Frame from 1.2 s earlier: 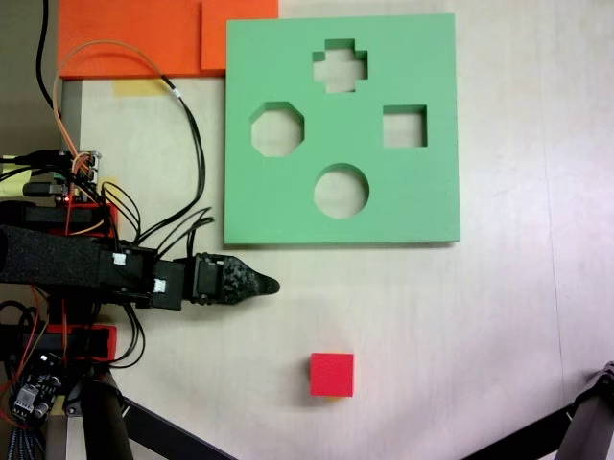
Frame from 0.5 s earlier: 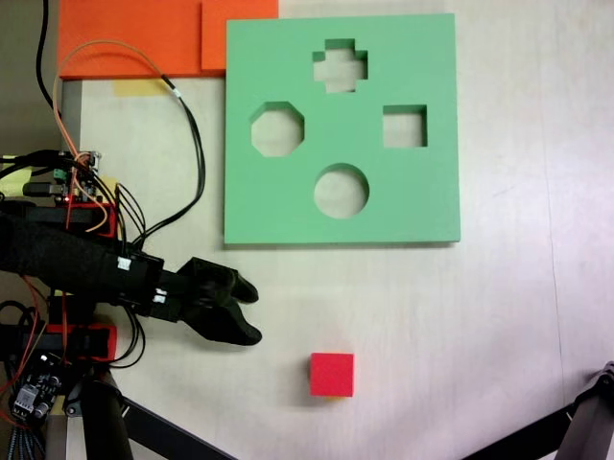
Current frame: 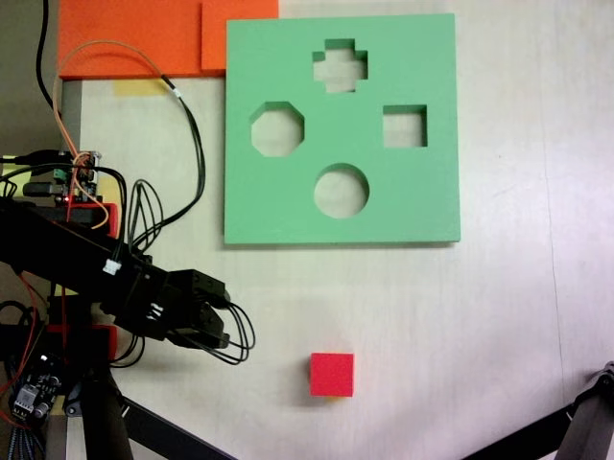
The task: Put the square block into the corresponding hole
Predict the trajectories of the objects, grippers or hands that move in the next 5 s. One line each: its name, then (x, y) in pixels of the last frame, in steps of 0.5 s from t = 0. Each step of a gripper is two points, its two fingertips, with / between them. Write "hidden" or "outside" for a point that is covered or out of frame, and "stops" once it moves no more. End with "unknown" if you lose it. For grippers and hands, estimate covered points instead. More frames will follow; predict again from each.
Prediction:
red square block: (332, 375) (332, 375) (332, 375) (333, 358) (311, 352) (351, 248) (384, 150) (396, 126) (405, 119) stops
black robot gripper: (221, 309)/(217, 343) (286, 321)/(283, 386) (322, 341)/(317, 406) (334, 343)/(329, 394) (314, 333)/(308, 375) (344, 227)/(338, 272) (375, 130)/(373, 173) (387, 107)/(386, 149) (395, 100)/(394, 144) stops

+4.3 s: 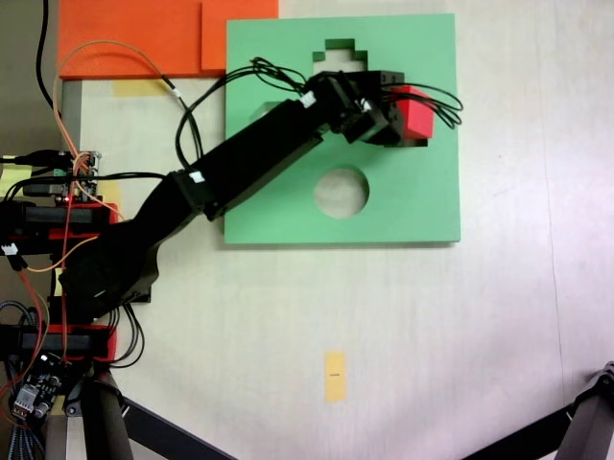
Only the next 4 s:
black robot gripper: (400, 96)/(399, 140) (398, 98)/(397, 142) (396, 99)/(396, 145) (392, 100)/(391, 150) (377, 118)/(372, 186) (343, 209)/(347, 290) (314, 282)/(322, 343) (286, 305)/(290, 315) (275, 306)/(278, 306)

